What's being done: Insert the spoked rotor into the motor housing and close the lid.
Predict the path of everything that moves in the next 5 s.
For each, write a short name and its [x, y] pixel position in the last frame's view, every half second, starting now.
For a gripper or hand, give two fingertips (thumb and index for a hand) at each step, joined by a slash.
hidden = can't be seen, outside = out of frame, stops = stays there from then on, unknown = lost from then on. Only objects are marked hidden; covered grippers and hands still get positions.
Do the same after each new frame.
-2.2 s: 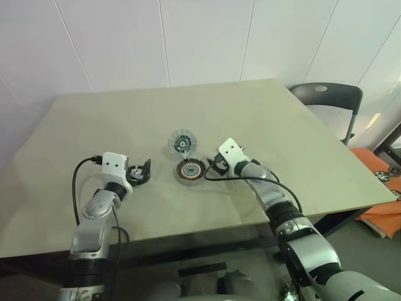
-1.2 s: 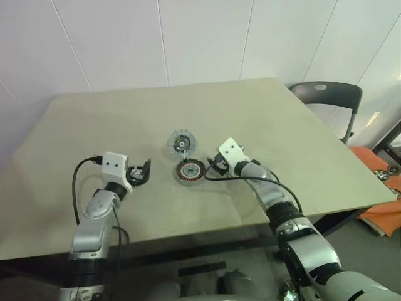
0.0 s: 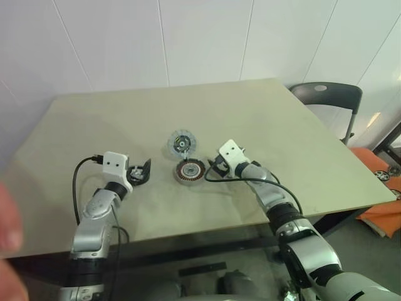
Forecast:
human hand: [23, 299]/[15, 246] [10, 258]/[14, 214] [1, 236]/[8, 202] [2, 209]/[6, 194] outside outside outside outside outside outside outside

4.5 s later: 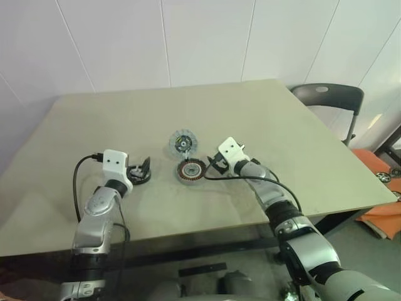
right gripper: [207, 156]/[229, 144] [207, 156]/[229, 144] [206, 156]/[229, 144] [207, 156]/[229, 144] [207, 156]/[229, 144] [207, 156]/[229, 144] [215, 147]/[236, 134] [222, 138]/[243, 125] stops

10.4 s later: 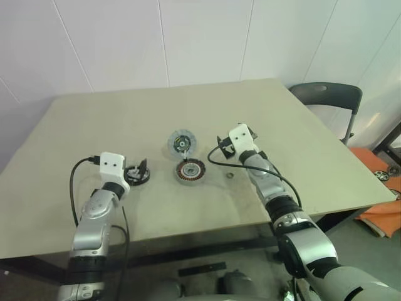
left gripper: [147, 158]/[123, 156] [147, 157]/[123, 155] [136, 145]/[110, 144] [123, 158]/[96, 157] [134, 150]/[107, 145] [151, 140]/[132, 128] [168, 157]/[155, 139] [171, 177]/[164, 157] [172, 173]/[165, 154] [170, 169]/[161, 150] [172, 169]/[163, 151]
right gripper: [217, 136]/[238, 123] [219, 137]/[241, 124] [216, 138]/[236, 132] [212, 154]/[229, 144] [220, 150]/[237, 137] [231, 142]/[247, 128] [219, 150]/[227, 132] [215, 169]/[214, 148] [214, 164]/[215, 143] [214, 163]/[216, 141] [215, 162]/[217, 140]

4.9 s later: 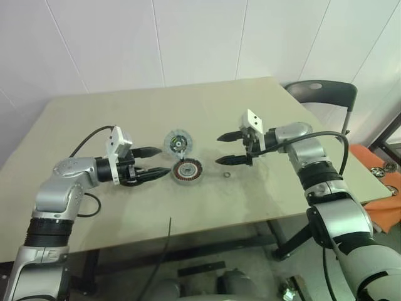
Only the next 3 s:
right gripper: [215, 161]/[217, 140] [217, 163]/[217, 140] [221, 166]/[220, 143] stops

